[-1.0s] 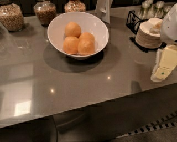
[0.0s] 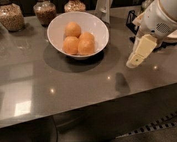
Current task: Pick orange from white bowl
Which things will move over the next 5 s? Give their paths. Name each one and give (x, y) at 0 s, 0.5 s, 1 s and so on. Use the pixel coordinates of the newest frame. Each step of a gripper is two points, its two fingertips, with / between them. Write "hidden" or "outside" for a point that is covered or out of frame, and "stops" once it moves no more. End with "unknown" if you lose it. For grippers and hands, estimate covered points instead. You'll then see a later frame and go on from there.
robot gripper: (131, 67)/(129, 65) (114, 57)/(112, 55) (103, 51)/(102, 50) (100, 51)/(98, 49) (90, 49)/(89, 47) (82, 45)/(86, 44) (77, 44)/(89, 44) (75, 46)/(94, 45) (75, 48)/(94, 45) (76, 50)/(94, 46) (77, 51)/(95, 46)

